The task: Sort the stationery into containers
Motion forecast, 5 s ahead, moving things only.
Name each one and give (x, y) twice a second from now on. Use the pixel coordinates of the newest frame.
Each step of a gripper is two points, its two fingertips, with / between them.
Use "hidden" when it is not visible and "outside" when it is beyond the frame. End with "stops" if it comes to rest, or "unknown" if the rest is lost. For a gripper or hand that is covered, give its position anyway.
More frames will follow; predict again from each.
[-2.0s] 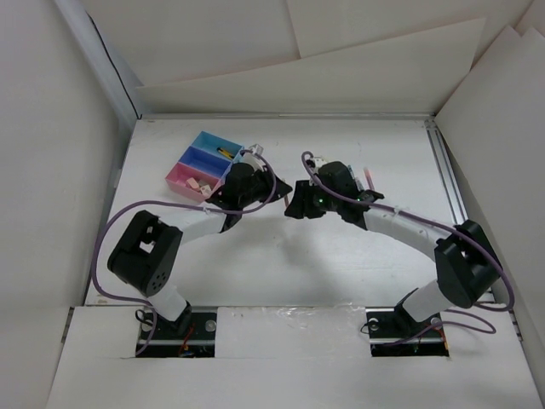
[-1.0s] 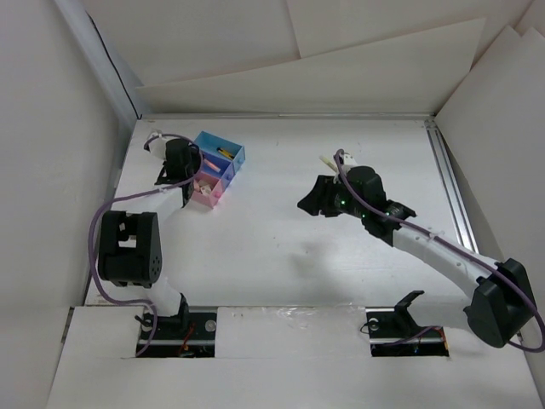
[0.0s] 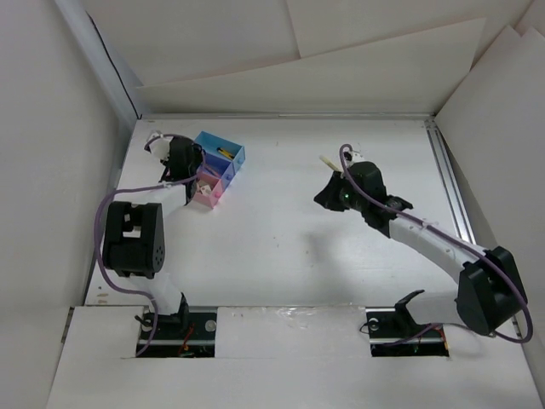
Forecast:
yellow highlighter: (330, 164) (330, 164) (330, 164) (328, 167) (318, 178) (304, 188) (290, 199) (280, 209) (267, 194) (236, 172) (202, 158)
left gripper: (203, 151)/(199, 163) (233, 161)/(231, 173) (263, 186)/(257, 199) (266, 189)/(259, 202) (265, 189)/(258, 201) (270, 189)/(264, 201) (278, 192)/(272, 202) (281, 194)/(276, 201) (268, 178)/(264, 183) (232, 160)/(229, 165) (194, 151)/(192, 155)
right gripper: (314, 199)/(329, 209) (328, 181)/(340, 189) (330, 163)/(345, 171) (324, 167)/(336, 172) (314, 179)/(321, 182) (302, 190)/(307, 192) (288, 200)/(293, 202) (277, 206)/(283, 208) (281, 204)/(293, 209) (289, 199)/(306, 208) (295, 193)/(312, 204)

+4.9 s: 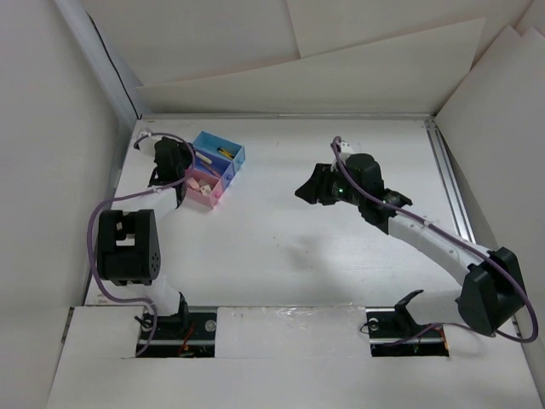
yellow highlighter: (202, 157) (205, 162) (208, 169) hidden hidden hidden hidden hidden hidden hidden hidden
green pen: hidden hidden hidden hidden (352, 187) (352, 187) (352, 187) (352, 187) (352, 187) (351, 187) (340, 187)
left gripper: (193, 150)/(192, 154) (198, 155)/(197, 159) (203, 147)/(199, 160) (236, 165)/(234, 179) (264, 180)/(262, 194) stops
right gripper: (295, 193)/(312, 204) (295, 193)/(312, 204) (311, 187)/(324, 198) (335, 192)/(347, 201) (354, 196)/(365, 204) (351, 194)/(361, 202) (343, 191)/(355, 199) (345, 190)/(358, 198) (348, 187)/(361, 195) (343, 189)/(355, 196) (336, 198)/(342, 200)

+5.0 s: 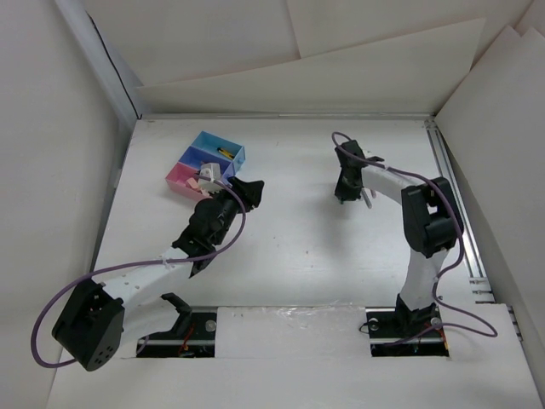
green pen: (341, 187) (322, 187) (296, 186) (282, 195) (276, 185) (208, 159) (208, 159) (209, 164) hidden hidden (209, 167)
left gripper: (264, 181)/(260, 197) (270, 182)/(265, 196) (283, 188)/(277, 199) (288, 197)/(283, 204) (282, 188)/(279, 192) (212, 153)/(209, 158) (207, 153)/(204, 159) (205, 158)/(203, 167) (230, 155)/(228, 168) (265, 173)/(260, 186) (283, 193)/(276, 205)
right gripper: (338, 198)/(344, 200) (320, 198)/(325, 202) (297, 203)/(302, 207) (285, 210)/(290, 213) (282, 210)/(295, 216) (295, 201)/(310, 211) (300, 201)/(314, 211) (306, 197)/(318, 208) (329, 191)/(340, 201) (348, 188)/(358, 197) (354, 186)/(365, 194)

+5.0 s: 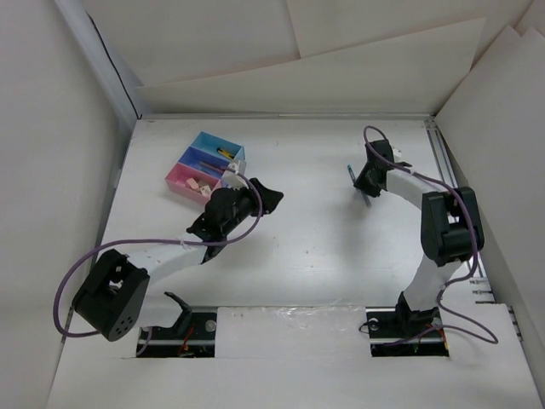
blue pen: (354, 181) (353, 181) hidden hidden hidden hidden hidden hidden (327, 185) (296, 191) (279, 201)
right gripper: (354, 186)/(365, 194) (349, 189)/(360, 196) (343, 191)/(353, 196) (339, 188)/(349, 193) (337, 189)/(350, 194) (335, 189)/(347, 193) (334, 188)/(344, 193) (329, 193)/(338, 196) (325, 199)/(331, 202) (297, 207)/(303, 210) (283, 218)/(290, 220)

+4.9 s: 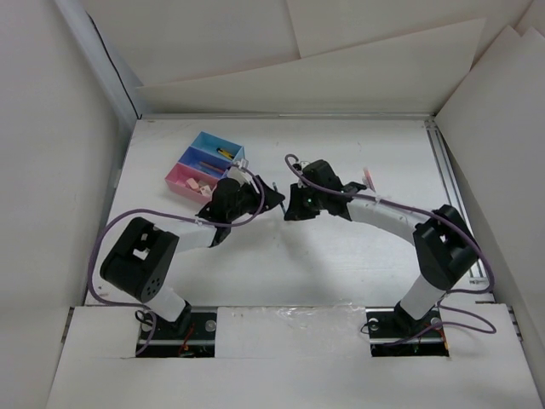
blue pen: (280, 201) (277, 200) (260, 182) (225, 169) (204, 162) (205, 167) hidden hidden (206, 170) stops
left gripper: (284, 196)/(279, 204) (282, 197)/(278, 203) (265, 178)/(261, 184) (225, 163)/(222, 168) (199, 156)/(196, 161) (201, 158)/(197, 167) (227, 156)/(224, 169) (257, 177)/(252, 193) (264, 181)/(258, 195) stops
right gripper: (284, 217)/(290, 220) (279, 219)/(290, 221) (282, 204)/(297, 213) (295, 203)/(309, 212) (301, 201)/(314, 211) (317, 196)/(328, 205) (351, 190)/(362, 200) (365, 195)/(378, 206) (362, 196)/(374, 204) (353, 198)/(362, 203) (345, 197)/(352, 200)

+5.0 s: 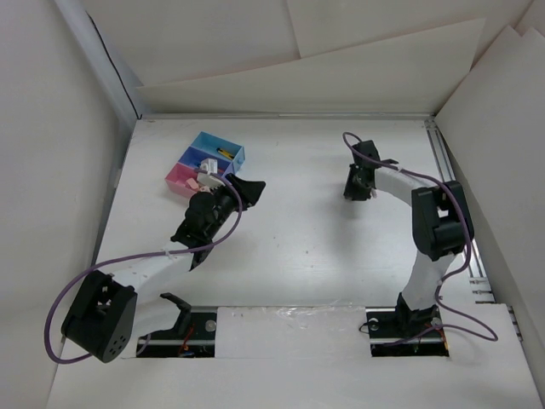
purple highlighter: hidden hidden (287, 179) (256, 168) (244, 164) hidden hidden hidden hidden hidden (286, 196)
left gripper: (265, 182)/(259, 196) (270, 184)/(263, 198) (278, 190)/(270, 201) (276, 189)/(267, 199) (257, 176)/(251, 190) (242, 176)/(237, 193) (239, 178)/(234, 195) (239, 182)/(234, 198) (240, 184)/(235, 201) (246, 191)/(241, 205) (259, 198)/(252, 210)
right gripper: (345, 197)/(352, 200) (334, 197)/(340, 200) (310, 198)/(317, 202) (292, 205)/(301, 209) (278, 197)/(287, 200) (245, 180)/(253, 184) (235, 174)/(243, 179) (237, 175)/(243, 179) (253, 185)/(258, 189) (278, 204)/(283, 208) (287, 213)/(292, 217)

